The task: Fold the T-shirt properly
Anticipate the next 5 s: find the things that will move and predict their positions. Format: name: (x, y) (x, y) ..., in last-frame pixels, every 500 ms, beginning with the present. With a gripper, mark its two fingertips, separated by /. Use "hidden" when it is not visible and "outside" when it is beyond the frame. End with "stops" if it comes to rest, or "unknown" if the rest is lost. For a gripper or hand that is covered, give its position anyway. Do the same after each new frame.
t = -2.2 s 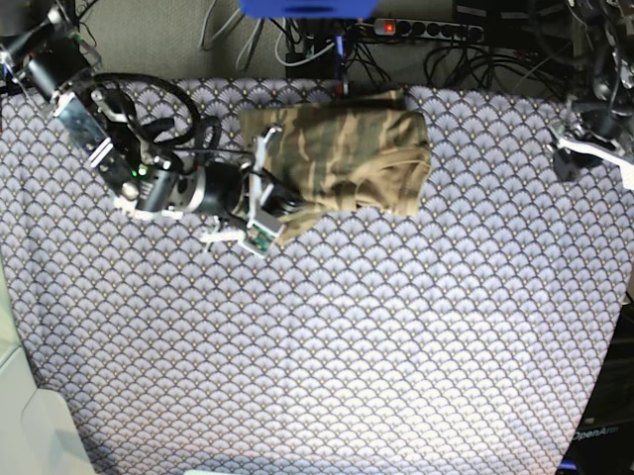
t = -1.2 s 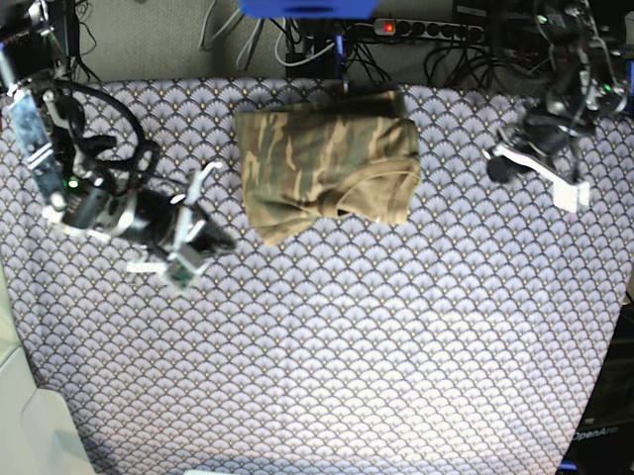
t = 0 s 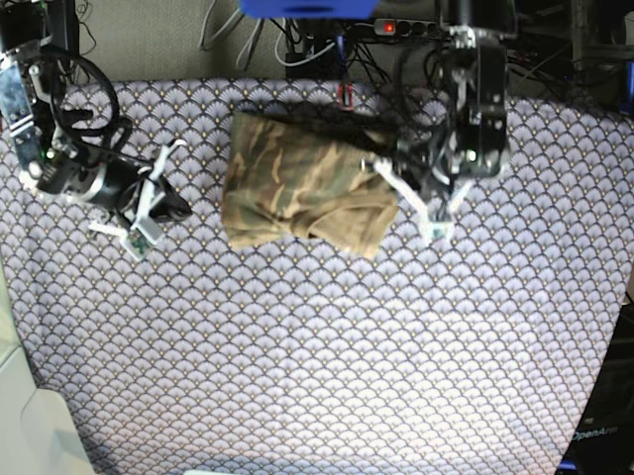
camouflage T-shirt: (310, 181) (310, 181) (310, 182) (309, 184) (308, 188) (303, 198) stops
robot's left gripper: (393, 174)/(393, 174) (450, 212)/(450, 212) (401, 120)/(401, 120) (378, 140)/(378, 140) (365, 192)/(365, 192) (355, 234)/(354, 234) (344, 253)/(344, 253) (389, 247)/(388, 247) (488, 154)/(488, 154) (488, 146)/(488, 146) (489, 146)/(489, 146)
robot's right gripper: (190, 213)/(189, 214) (182, 211)/(181, 212) (182, 254)/(181, 255) (217, 245)/(216, 246) (222, 203)/(222, 204) (226, 162)/(226, 163) (247, 136)/(247, 137) (172, 175)/(171, 176) (173, 268)/(172, 269) (279, 261)/(278, 262) (294, 268)/(293, 269)

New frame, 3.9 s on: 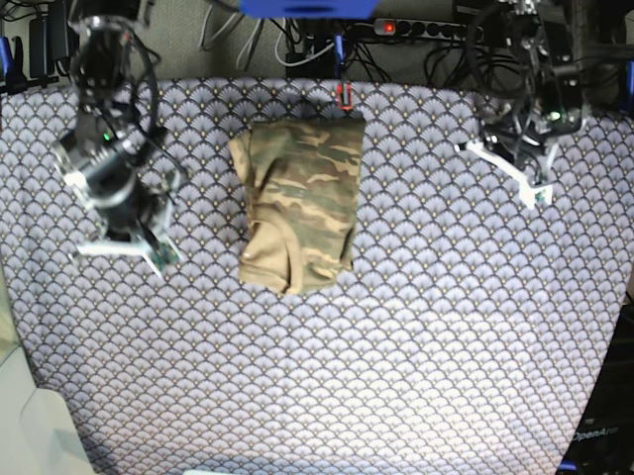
robot's left gripper: (482, 158)/(482, 158) (488, 145)/(488, 145) (489, 146)/(489, 146) (491, 147)/(491, 147) (493, 158)/(492, 158) (489, 167)/(488, 167) (492, 163)/(492, 163) (500, 150)/(500, 150) (517, 124)/(517, 124) (483, 66)/(482, 66) (449, 11)/(449, 11)
robot's right gripper: (159, 251)/(158, 252) (267, 271)/(266, 272) (295, 264)/(294, 265) (311, 252)/(310, 253) (288, 292)/(287, 293) (264, 211)/(263, 212) (294, 167)/(293, 168) (276, 169)/(275, 170) (196, 138)/(195, 139) (107, 80)/(106, 80) outside

